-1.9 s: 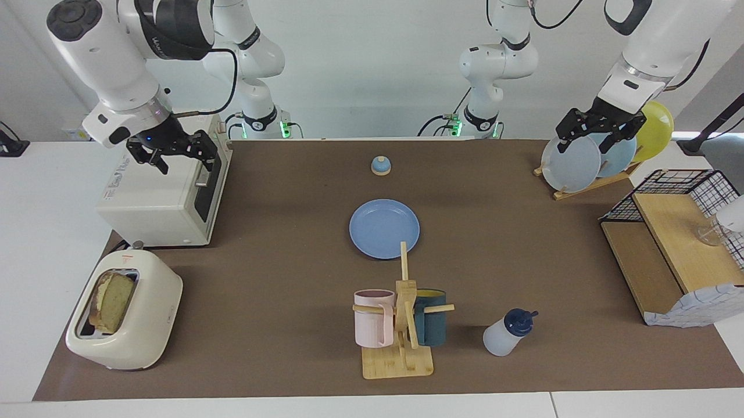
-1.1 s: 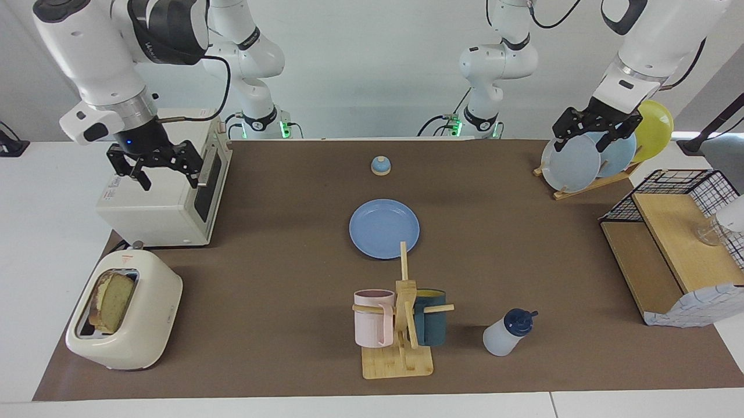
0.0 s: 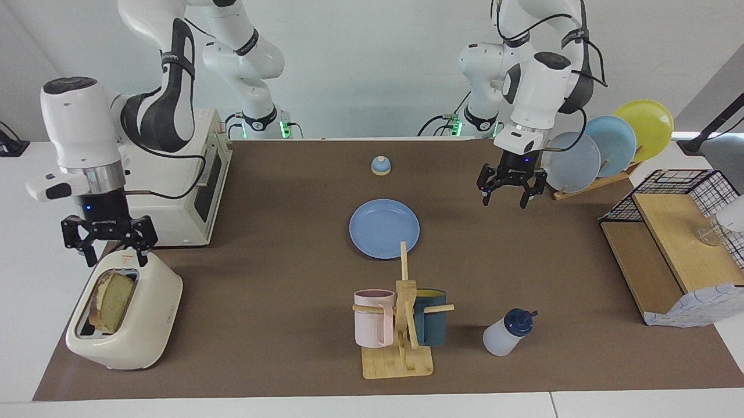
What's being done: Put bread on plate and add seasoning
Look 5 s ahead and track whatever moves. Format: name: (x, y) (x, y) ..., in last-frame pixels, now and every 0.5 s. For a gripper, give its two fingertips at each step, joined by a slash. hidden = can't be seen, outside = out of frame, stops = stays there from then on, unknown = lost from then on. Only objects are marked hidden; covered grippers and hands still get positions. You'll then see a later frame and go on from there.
slice of bread: (112, 302) (112, 302) (109, 300) (118, 287) (180, 248) (289, 224) (357, 214) (392, 219) (398, 222) (398, 222) (386, 221)
robot's left gripper: (488, 204)/(522, 207) (476, 241)/(508, 242) (473, 271)/(505, 271) (478, 301)/(512, 296) (492, 324)/(526, 316) (496, 327)/(530, 319) (489, 327)/(523, 320) (488, 330)/(522, 323) (480, 339)/(515, 333) (496, 345)/(516, 342) (495, 341)/(512, 338)
robot's right gripper: (95, 265)/(142, 265) (92, 288)/(133, 288) (99, 288)/(105, 288) (110, 253)/(114, 253) (171, 233)/(176, 232) (283, 208)/(287, 207) (361, 197)/(364, 196) (394, 204)/(396, 203) (391, 210)/(394, 209) (390, 210)/(393, 210) (378, 212)/(381, 212)

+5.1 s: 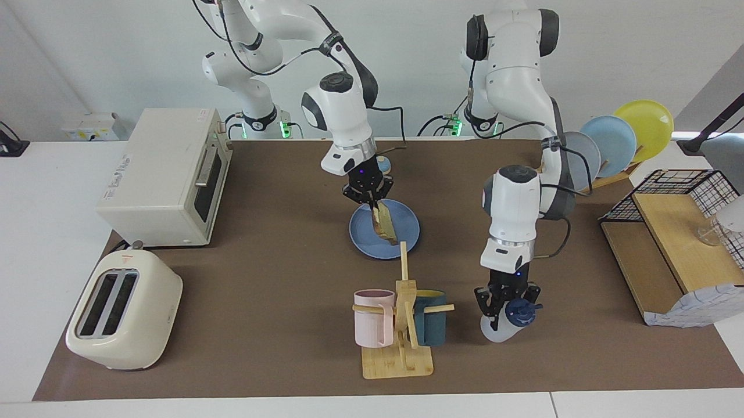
slice of bread: (382, 221) (376, 226) (373, 226) stops
seasoning bottle with blue cap: (507, 320) (513, 261) (504, 182) (484, 152) (478, 146) stops
robot's left gripper: (497, 330)/(514, 328) (505, 241)/(524, 246) (497, 170)/(511, 180) (481, 151)/(490, 162) (473, 146)/(479, 158) stops
robot's right gripper: (375, 212)/(378, 211) (359, 220)/(363, 219) (350, 219)/(370, 215) (335, 221)/(367, 217) (350, 196)/(383, 190) (371, 141)/(406, 132) (415, 129)/(447, 121) (432, 131)/(460, 127) (442, 129)/(466, 127) (450, 125)/(469, 123) (455, 126)/(463, 125)

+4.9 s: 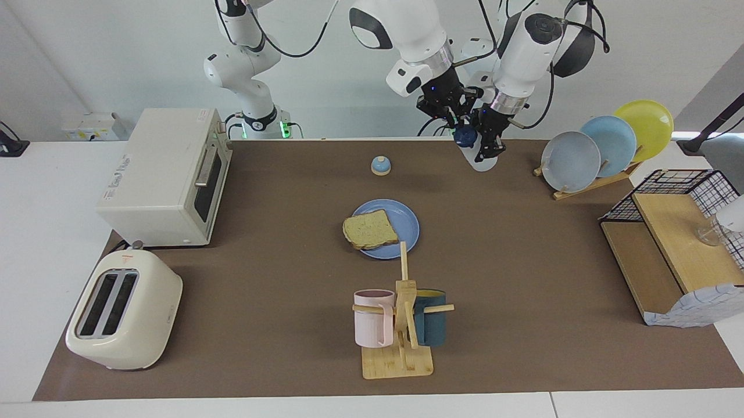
seasoning bottle with blue cap: (477, 147) (477, 148) (471, 147) (472, 148) (471, 147) (459, 143) (440, 157) (426, 170) (419, 178) (416, 191) (418, 202)
robot's left gripper: (473, 149)/(479, 161) (472, 149)/(479, 161) (469, 148)/(475, 160) (469, 149)/(475, 160) (470, 147)/(479, 157) (461, 140)/(470, 150) (443, 156)/(449, 166) (432, 167)/(435, 177) (424, 184)/(424, 193) (425, 193)/(422, 202) (422, 199)/(419, 208)
robot's right gripper: (455, 126)/(463, 125) (457, 126)/(461, 126) (441, 143)/(443, 143) (387, 160)/(415, 157) (259, 177)/(300, 175) (215, 173)/(256, 171) (197, 180)/(238, 178) (180, 182)/(222, 180) (173, 181)/(215, 180) stops

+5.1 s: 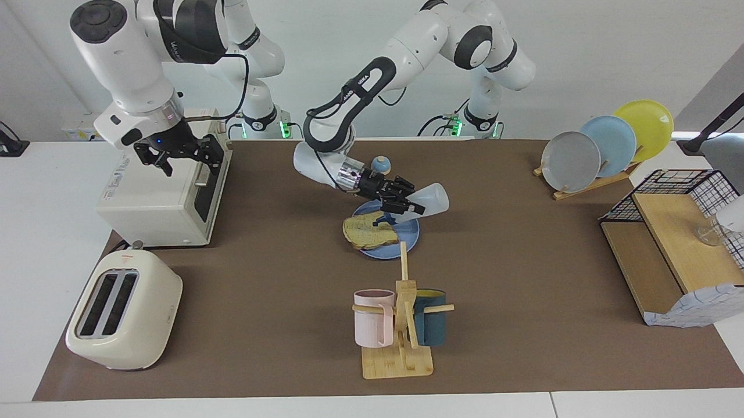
seasoning bottle with blue cap: (419, 204) (431, 216) (420, 209) (429, 214) (422, 210) (510, 198) (550, 229) (539, 277) (522, 297) (505, 305) (500, 306)
robot's left gripper: (428, 203)/(426, 212) (437, 212)/(435, 221) (416, 197)/(412, 205) (446, 214)/(445, 224) (430, 197)/(430, 204) (506, 195)/(523, 201) (542, 247)/(563, 249) (528, 288)/(546, 289) (512, 307)/(530, 308) (495, 313)/(512, 315) (492, 313)/(507, 315)

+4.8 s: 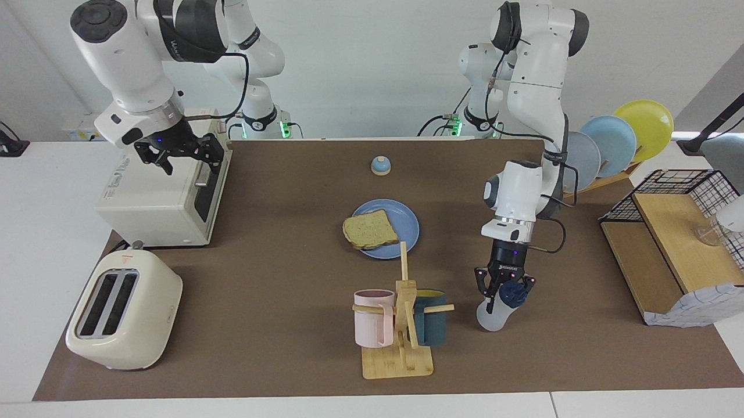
robot's left gripper: (493, 313)/(508, 315) (488, 312)/(509, 315) (481, 307)/(516, 311) (480, 280)/(514, 285) (453, 233)/(487, 238) (466, 184)/(504, 185) (544, 146)/(584, 150) (561, 141)/(602, 147) (572, 144)/(612, 142) (564, 133)/(601, 129) (558, 147)/(597, 145)

